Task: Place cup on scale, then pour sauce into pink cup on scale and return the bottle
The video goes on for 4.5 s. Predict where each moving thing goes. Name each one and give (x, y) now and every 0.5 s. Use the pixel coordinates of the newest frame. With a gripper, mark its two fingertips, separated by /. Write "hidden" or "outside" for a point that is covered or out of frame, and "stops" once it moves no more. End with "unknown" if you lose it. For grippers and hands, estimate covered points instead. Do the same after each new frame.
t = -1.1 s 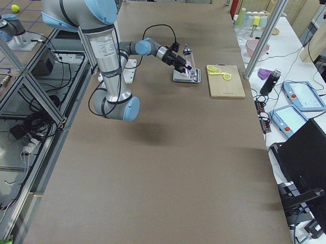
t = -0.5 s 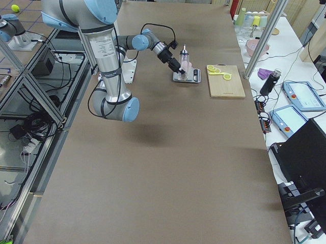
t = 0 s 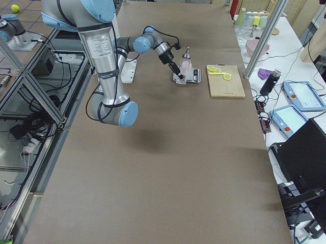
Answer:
clear glass sauce bottle with metal spout: (184, 68) (182, 86) (179, 104) (166, 115) (163, 117) stops
robot's right gripper: (180, 78)/(182, 79) (183, 82)/(185, 86) (183, 89)/(185, 95) (188, 92)/(189, 94) (182, 96)/(183, 98) (171, 99)/(173, 108) (166, 106)/(169, 116) (180, 113)/(184, 125) (182, 134)/(185, 149) (177, 147)/(177, 163)

